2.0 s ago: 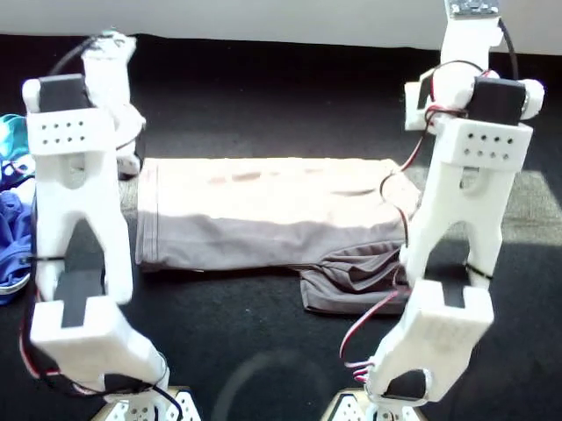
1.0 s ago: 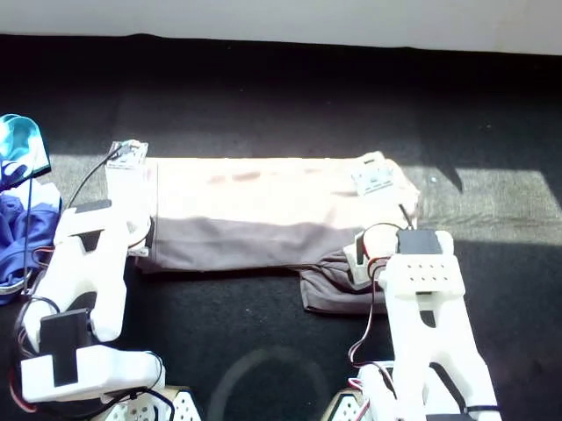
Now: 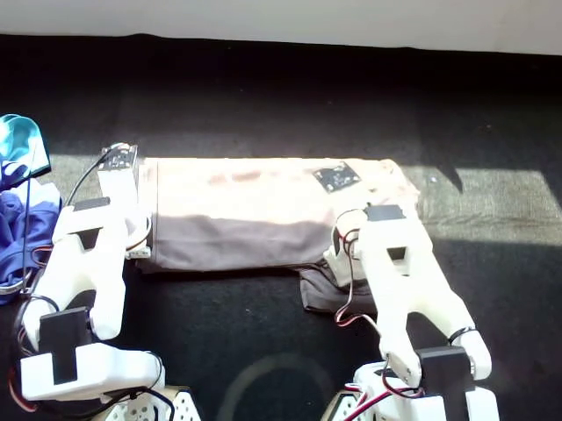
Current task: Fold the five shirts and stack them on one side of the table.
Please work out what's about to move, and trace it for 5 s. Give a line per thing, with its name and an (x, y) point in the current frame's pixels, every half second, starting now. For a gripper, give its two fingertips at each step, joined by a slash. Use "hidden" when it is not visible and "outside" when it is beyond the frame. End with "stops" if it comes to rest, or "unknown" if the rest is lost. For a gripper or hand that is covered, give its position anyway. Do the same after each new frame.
gray shirt: (283, 225) (283, 225) (283, 225) (283, 225) (283, 225) (283, 225) (283, 224) (283, 223) (283, 222) (278, 214) (274, 208)
right gripper: (349, 279)/(374, 268) (348, 285)/(376, 272) (347, 291)/(378, 276) (346, 297)/(378, 280) (348, 298)/(374, 284) (349, 300)/(369, 289) (352, 296)/(368, 286) (357, 287)/(369, 280) (361, 278)/(369, 273) (356, 230)/(364, 227) (352, 185)/(359, 182)

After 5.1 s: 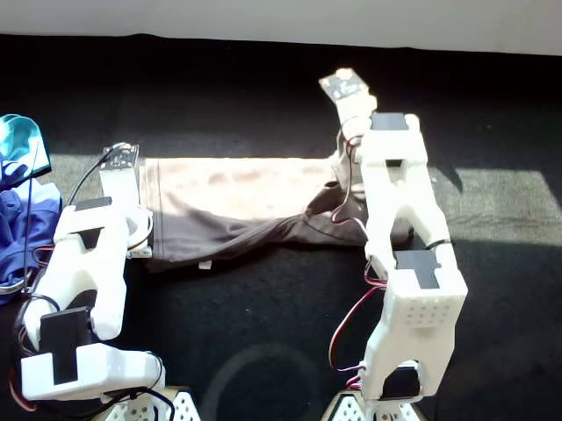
gray shirt: (274, 208) (274, 208) (274, 208) (274, 208) (274, 208) (274, 208) (272, 208) (223, 212) (221, 212) (259, 210) (275, 209)
left gripper: (133, 258)/(141, 256) (133, 258)/(141, 256) (133, 258)/(141, 256) (133, 258)/(141, 256) (119, 225)/(136, 223) (129, 229)/(159, 224) (143, 228)/(162, 226) (93, 227)/(102, 224) (130, 209)/(138, 208) (237, 216)/(245, 217) (286, 204)/(293, 206)
right gripper: (351, 180)/(359, 177) (324, 192)/(332, 188) (287, 209)/(295, 205) (275, 232)/(295, 223) (318, 195)/(342, 183) (366, 207)/(390, 201) (405, 224)/(428, 223) (423, 258)/(445, 261) (420, 309)/(441, 314) (420, 322)/(441, 326) (420, 322)/(441, 326)

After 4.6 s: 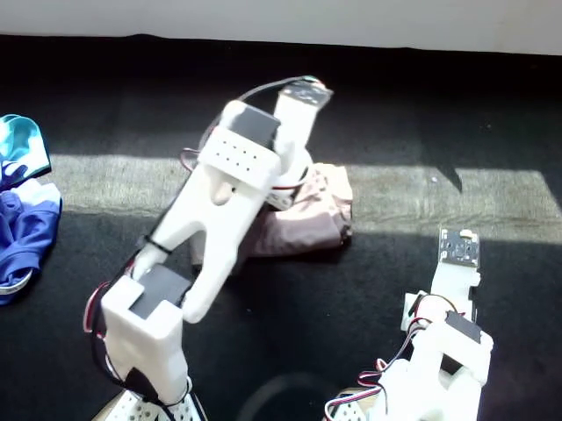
gray shirt: (268, 210) (277, 208) (282, 207) (281, 211) (281, 211) (281, 211) (281, 211) (281, 211) (281, 211) (287, 207) (292, 202)
left gripper: (261, 218)/(268, 220) (292, 200)/(299, 202) (323, 201)/(330, 203) (321, 202)/(358, 206) (290, 200)/(299, 202) (275, 185)/(292, 186) (260, 169)/(286, 169) (191, 169)/(223, 173) (135, 246)/(166, 243) (138, 253)/(169, 251) (140, 261)/(171, 260)
right gripper: (420, 322)/(441, 326) (420, 322)/(441, 326) (420, 322)/(441, 326) (420, 322)/(441, 326) (420, 322)/(441, 326) (421, 321)/(443, 325) (423, 319)/(444, 324) (395, 221)/(421, 223) (341, 207)/(371, 203) (342, 197)/(362, 195) (343, 188)/(353, 187)

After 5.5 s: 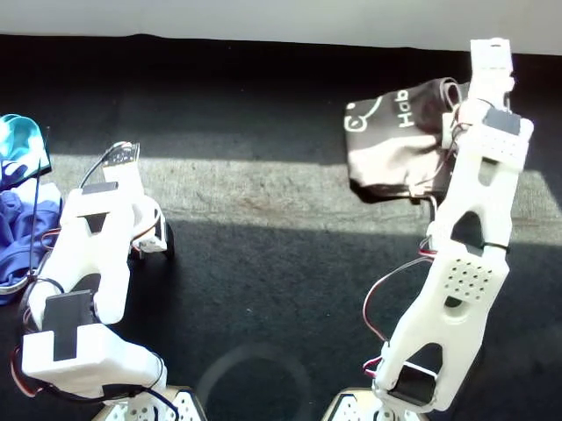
gray shirt: (415, 140) (453, 145) (458, 146) stops
dark blue shirt: (21, 230) (21, 230) (21, 230) (21, 230) (21, 230) (21, 230) (21, 230) (21, 230) (21, 230) (103, 237) (185, 244)
left gripper: (140, 261)/(171, 260) (140, 261)/(171, 260) (140, 261)/(171, 260) (140, 261)/(171, 260) (140, 261)/(171, 260) (37, 238)/(64, 218) outside outside outside outside outside
right gripper: (453, 144)/(462, 146) (487, 156)/(496, 158) (501, 142)/(512, 144) (498, 142)/(522, 147) (479, 153)/(507, 158) (474, 137)/(499, 142) (408, 226)/(431, 224) (400, 261)/(423, 257) (393, 296)/(415, 291) stops

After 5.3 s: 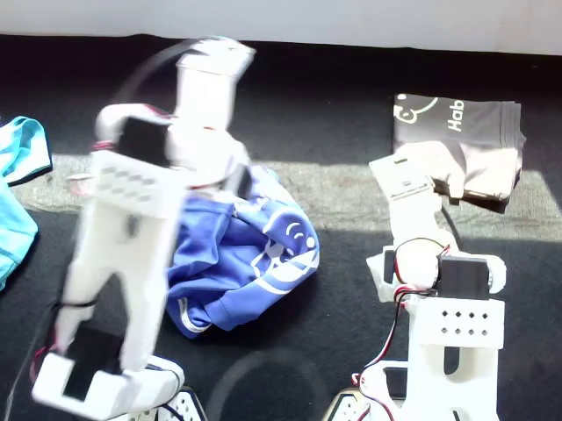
dark blue shirt: (234, 248) (234, 248) (234, 248) (234, 248) (242, 240) (257, 225) (272, 211) (275, 216) (276, 226) (276, 237) (284, 224)
left gripper: (215, 193)/(245, 196) (67, 236)/(99, 226) (19, 271)/(47, 256) (13, 273)/(39, 257) (28, 266)/(55, 252) (54, 257)/(83, 245) (81, 248)/(111, 238) (116, 226)/(141, 218) (153, 200)/(171, 194) (190, 174)/(201, 170) (177, 168)/(186, 164)
right gripper: (391, 292)/(414, 287) (327, 264)/(349, 256) (233, 230)/(256, 219) (195, 212)/(216, 201) (230, 189)/(247, 181) (295, 156)/(309, 151) (360, 122)/(370, 122) (379, 158)/(388, 158) (387, 210)/(396, 211) (395, 263)/(403, 264) (416, 239)/(424, 241)

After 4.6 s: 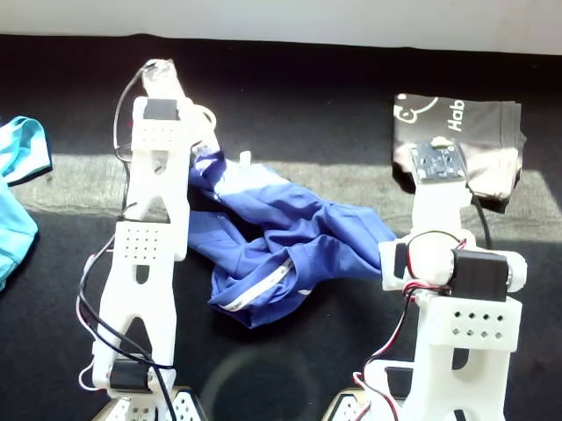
dark blue shirt: (277, 239) (285, 220) (294, 202) (303, 184) (296, 192) (264, 239) (257, 249) (258, 256) (262, 250) (268, 235) (268, 231)
left gripper: (198, 168)/(207, 165) (171, 168)/(181, 164) (145, 167)/(154, 163) (119, 167)/(127, 162) (110, 175)/(120, 171) (136, 260)/(148, 261) (137, 293)/(163, 301) (147, 319)/(185, 331) (164, 290)/(194, 299) (184, 226)/(195, 226) (151, 221)/(188, 230)
right gripper: (396, 274)/(405, 275) (421, 231)/(429, 232) (445, 188)/(454, 190) (470, 145)/(479, 147) (444, 144)/(453, 146) (390, 209)/(398, 209) (383, 270)/(392, 271) (411, 281)/(419, 282) (421, 285)/(430, 287) (421, 285)/(429, 287) (423, 272)/(439, 275)

